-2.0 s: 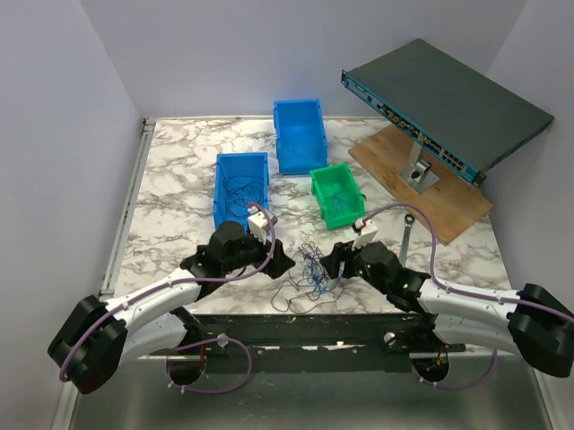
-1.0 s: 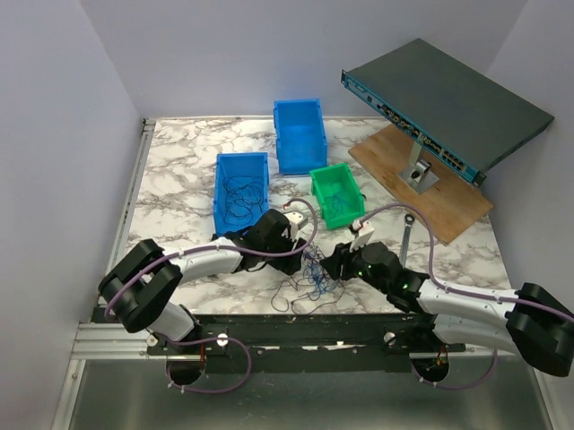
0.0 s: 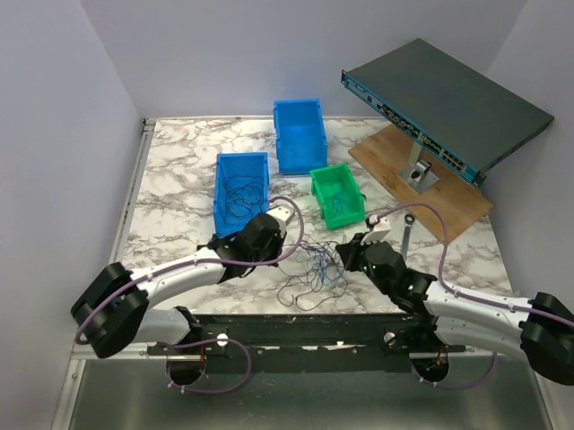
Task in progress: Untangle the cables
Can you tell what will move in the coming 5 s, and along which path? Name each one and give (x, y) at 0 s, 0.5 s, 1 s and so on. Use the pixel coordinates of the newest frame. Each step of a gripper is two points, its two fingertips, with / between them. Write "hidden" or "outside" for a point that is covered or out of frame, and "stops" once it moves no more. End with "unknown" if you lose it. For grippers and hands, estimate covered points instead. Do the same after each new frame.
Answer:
thin black cable: (301, 274) (289, 271) (286, 270) (286, 270) (286, 270) (283, 263) (274, 248) (268, 245) (272, 243) (267, 243) (263, 238)
thin black cable: (321, 280) (325, 277) (320, 276) (320, 276) (320, 276) (320, 270) (319, 254) (321, 257) (312, 260) (312, 260) (325, 258)
thin blue cable: (323, 268) (317, 268) (310, 267) (310, 267) (310, 267) (314, 263) (323, 252) (324, 258) (302, 254) (306, 259) (336, 267)
thin purple cable: (317, 262) (311, 258) (303, 256) (303, 256) (303, 256) (305, 254) (311, 247) (308, 248) (291, 242) (292, 244) (307, 244)
thin purple cable: (322, 261) (318, 259) (309, 257) (309, 257) (309, 257) (312, 254) (319, 247) (317, 250) (299, 247) (300, 248) (317, 247)
robot's left gripper: (280, 251)/(280, 251) (257, 239)/(257, 239) (255, 239)/(255, 239) (256, 239)/(256, 239) (257, 239)/(257, 239) (255, 237)/(255, 237) (221, 232)/(221, 232) (202, 237)/(202, 237) (236, 237)/(236, 237) (227, 232)/(227, 232) (201, 225)/(201, 225)
robot's right gripper: (339, 245)/(339, 245) (360, 237)/(360, 237) (322, 261)/(334, 256) (312, 260)/(325, 256) (314, 262)/(323, 260) (337, 249)/(337, 249) (390, 231)/(390, 232) (433, 226)/(433, 226) (323, 241)/(346, 234) (283, 256)/(306, 243) (333, 257)/(334, 257)

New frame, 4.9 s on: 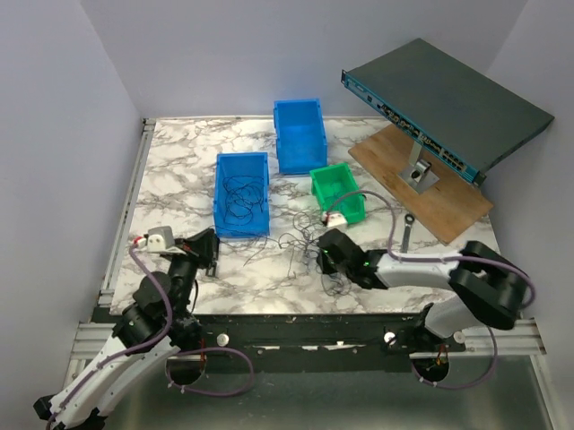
thin black cable: (267, 241) (244, 228) (239, 230) (241, 231) (238, 225) (228, 220) (179, 220) (201, 220) (230, 210) (234, 194) (240, 188)
thin black cable: (321, 259) (340, 253) (346, 258) (345, 263) (345, 263) (346, 263) (352, 263) stops
thin blue cable: (328, 267) (368, 266) (376, 261) (370, 259) hidden hidden hidden (370, 260) stops
thin purple cable: (303, 244) (322, 244) (313, 253) (302, 260) (302, 259) (306, 257) (332, 252) (344, 255) stops
thin purple cable: (312, 247) (338, 245) (341, 249) (336, 253) (336, 253) (338, 255) (346, 256) (351, 260) stops
robot's left gripper: (210, 229)/(210, 229) (148, 214)/(148, 214) (184, 212)/(184, 212) (200, 209)/(200, 209) (196, 203)/(196, 203) (183, 199)/(183, 199) (132, 206)/(132, 206) (159, 206)/(159, 206) (211, 193)/(211, 193) (192, 142)/(192, 142) (211, 144)/(211, 144)
robot's right gripper: (319, 258)/(320, 257) (380, 246)/(381, 246) (368, 233)/(392, 243) (309, 244)/(329, 234) (272, 261)/(286, 244) (294, 246)/(294, 246) (348, 247)/(348, 247) (343, 237)/(370, 239) (306, 228)/(326, 215) (308, 232)/(328, 218) (319, 229)/(341, 218)

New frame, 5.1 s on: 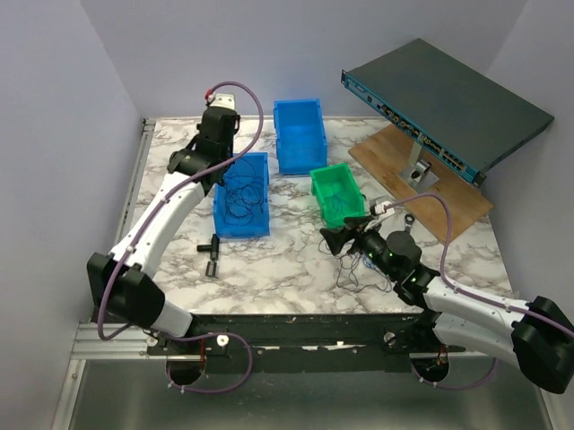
thin black cable: (241, 190) (241, 202) stops
thin black cable: (354, 262) (354, 262) (354, 262) (354, 263) (350, 266) (344, 271) (344, 271) (344, 270) (344, 270) (350, 263) (352, 261)
thin blue cable: (370, 260) (370, 260) (370, 260) (368, 260) (359, 262) (351, 262) (351, 262) (351, 262) (351, 262) (364, 257) (370, 256)
thin purple cable: (345, 258) (345, 258) (345, 258) (344, 257) (337, 256) (326, 260) (326, 259) (325, 255) (323, 249) (291, 232) (269, 231)
thin purple cable: (352, 263) (352, 263) (352, 263) (352, 263) (346, 263) (336, 263) (336, 263) (336, 262) (335, 262) (351, 253) (358, 249)
robot's left gripper: (216, 149)/(216, 149) (236, 187)/(238, 188) (225, 163)/(259, 167) (263, 217)/(292, 227) (297, 221)/(319, 238) (312, 226)/(329, 238) (307, 241)/(320, 251) (305, 246)/(305, 246) (302, 233)/(302, 233) (260, 204)/(260, 204) (216, 200)/(216, 200)
robot's right gripper: (322, 228)/(344, 218) (334, 221)/(358, 217) (353, 228)/(378, 234) (360, 241)/(376, 245) (345, 245)/(346, 245) (342, 239)/(358, 240) (343, 242)/(354, 243) (360, 233)/(361, 234) (332, 245)/(357, 243) (361, 244)/(363, 244) (373, 235)/(390, 244)

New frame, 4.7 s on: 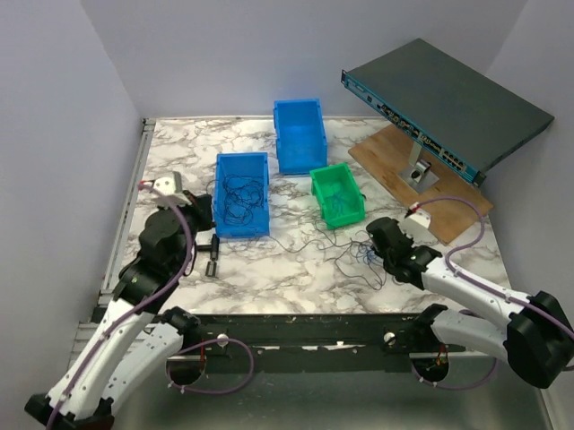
thin purple cable: (278, 226) (263, 235) (251, 244) (250, 252) (249, 261) (247, 269) (247, 271) hidden hidden (302, 203) (298, 151)
robot's left gripper: (212, 195)/(212, 195) (221, 197)/(221, 197) (227, 204)/(227, 204) (245, 242)/(245, 242) (245, 260)/(263, 259) (221, 242)/(250, 239) (196, 237)/(229, 235) (190, 238)/(224, 237) (194, 238)/(228, 239) stops
robot's right gripper: (378, 239)/(385, 243) (350, 236)/(377, 241) (310, 244)/(335, 236) (294, 251)/(316, 241) (284, 264)/(307, 254) (257, 267)/(281, 254) (227, 269)/(253, 254) (239, 272)/(259, 264) (274, 261)/(274, 261) (292, 161)/(292, 161) (301, 126)/(301, 126)

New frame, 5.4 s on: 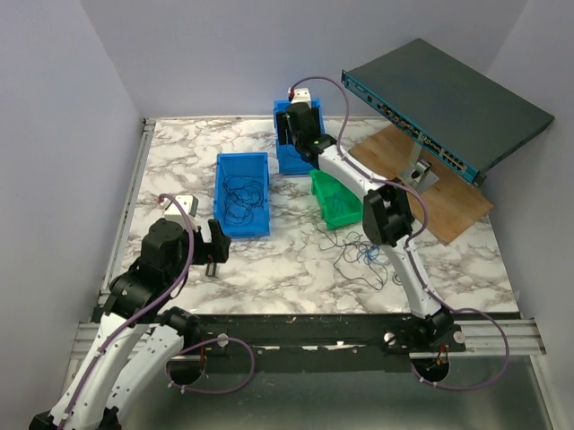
thin purple cable: (357, 249) (357, 249) (357, 249) (356, 249) (354, 250) (338, 249) (329, 250) (326, 251) (324, 251) (322, 250) (319, 243)
robot's left gripper: (196, 237)/(229, 238) (206, 238)/(237, 243) (247, 248)/(272, 253) (308, 239)/(329, 252) (304, 232)/(325, 249) (305, 231)/(325, 249) (312, 237)/(330, 257) (312, 235)/(332, 256) (311, 234)/(330, 257) (318, 237)/(332, 253) (318, 237)/(318, 237)
robot's right gripper: (284, 133)/(307, 130) (298, 151)/(326, 148) (351, 221)/(380, 227) (364, 244)/(383, 252) (372, 244)/(372, 244) (335, 241)/(335, 241) (328, 235)/(328, 235) (325, 237)/(325, 237) (325, 236)/(325, 236) (322, 234)/(322, 234) (333, 230)/(349, 231)

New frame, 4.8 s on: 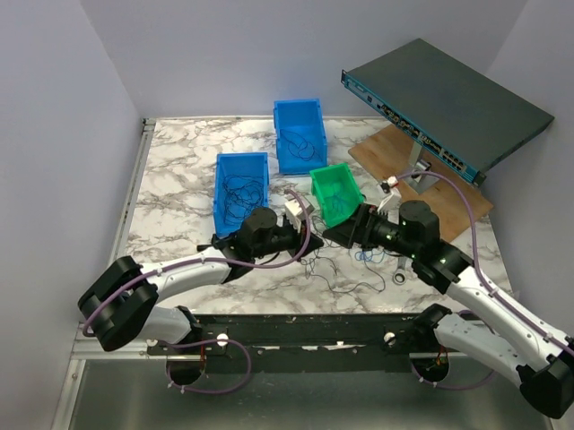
thin black cable: (344, 264) (337, 261) (329, 258) (320, 249) (314, 244) stops
thin purple cable: (321, 249) (316, 236) (311, 223) (303, 202) (299, 160) (303, 129) (301, 137) (300, 144) stops
robot's left gripper: (323, 242)/(323, 242) (313, 225)/(313, 225) (314, 209)/(314, 209) (315, 193)/(315, 193) (298, 131)/(298, 131) (305, 119)/(305, 119) (298, 114)/(299, 114) (281, 113)/(300, 111) (271, 154)/(300, 155) (284, 207)/(310, 218) (293, 203)/(317, 216)
robot's right gripper: (324, 232)/(339, 233) (335, 249)/(355, 249) (317, 261)/(331, 251) (312, 256)/(312, 256) (319, 248)/(338, 242) (319, 237)/(340, 231) (338, 227)/(360, 222) (338, 230)/(361, 226) (345, 229)/(374, 237) (360, 237)/(389, 248) (370, 246)/(378, 250)

